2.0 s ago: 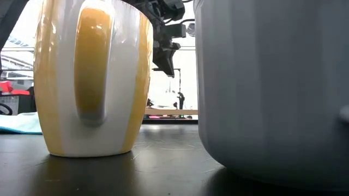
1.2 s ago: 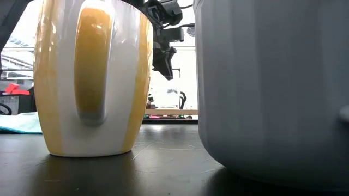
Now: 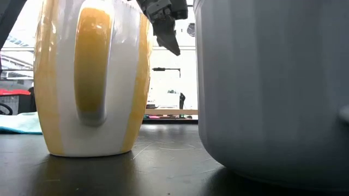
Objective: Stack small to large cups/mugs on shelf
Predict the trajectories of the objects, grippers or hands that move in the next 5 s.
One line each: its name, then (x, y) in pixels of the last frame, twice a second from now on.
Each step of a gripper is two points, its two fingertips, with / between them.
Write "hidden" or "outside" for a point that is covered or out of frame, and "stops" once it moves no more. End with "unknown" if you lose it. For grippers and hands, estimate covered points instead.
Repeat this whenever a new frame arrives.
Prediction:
left gripper: (179, 54)/(177, 55) (171, 62)/(168, 63) (163, 13)/(161, 14) outside outside outside outside outside outside outside outside
right gripper: outside outside outside outside outside outside (177, 57)/(176, 49) (179, 69)/(176, 63) (177, 78)/(173, 72) (177, 84)/(173, 78) (176, 85)/(171, 81)

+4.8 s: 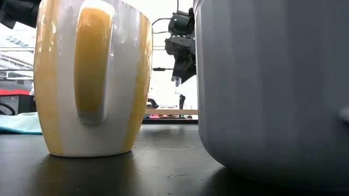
right gripper: (178, 86)/(172, 81) (172, 84)/(169, 81) (170, 85)/(170, 82) (169, 85)/(169, 83) (169, 82)/(164, 83) (167, 79)/(161, 82) (164, 79)/(160, 81) (162, 78)/(159, 80) (165, 75)/(162, 75) (170, 74)/(168, 72) (175, 76)/(171, 72)

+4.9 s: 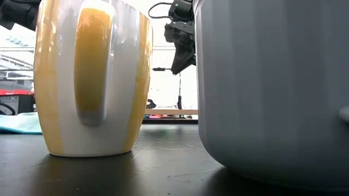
right gripper: (174, 75)/(171, 71) (175, 82)/(172, 79) (177, 83)/(171, 83) (175, 79)/(167, 82) (167, 81)/(161, 82) (166, 82)/(160, 84) (167, 81)/(160, 84) (164, 85)/(160, 85) (161, 86)/(159, 84) (161, 75)/(159, 73) (172, 41)/(170, 38)

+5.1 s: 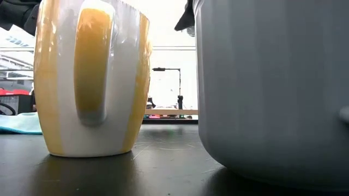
left gripper: outside outside outside outside outside outside outside outside outside (169, 9)/(165, 9) (179, 5)/(176, 5)

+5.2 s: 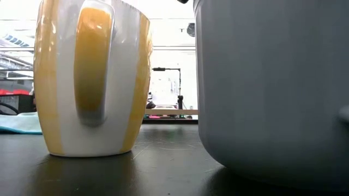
grey mug: (284, 87) (284, 87) (284, 87) (284, 87) (282, 84) (275, 73) hidden hidden hidden hidden (123, 0)
left gripper: (186, 3)/(183, 3) (210, 11)/(191, 14) (212, 25)/(194, 29) (214, 38)/(196, 45) (213, 46)/(197, 54) (204, 33)/(194, 38) outside outside outside outside outside

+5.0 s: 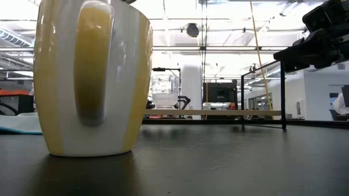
grey mug: (123, 0) (133, 0) (146, 5) (166, 9) (181, 18) (192, 36) (198, 52) (204, 67) (201, 74) (200, 86) (201, 90)
left gripper: outside outside outside (156, 2)/(151, 7) (170, 11)/(166, 17) (182, 30)/(177, 36) (188, 44)/(183, 49) (194, 58)/(189, 62) (191, 66)/(186, 69) (191, 76)/(185, 78) (193, 79)/(187, 81)

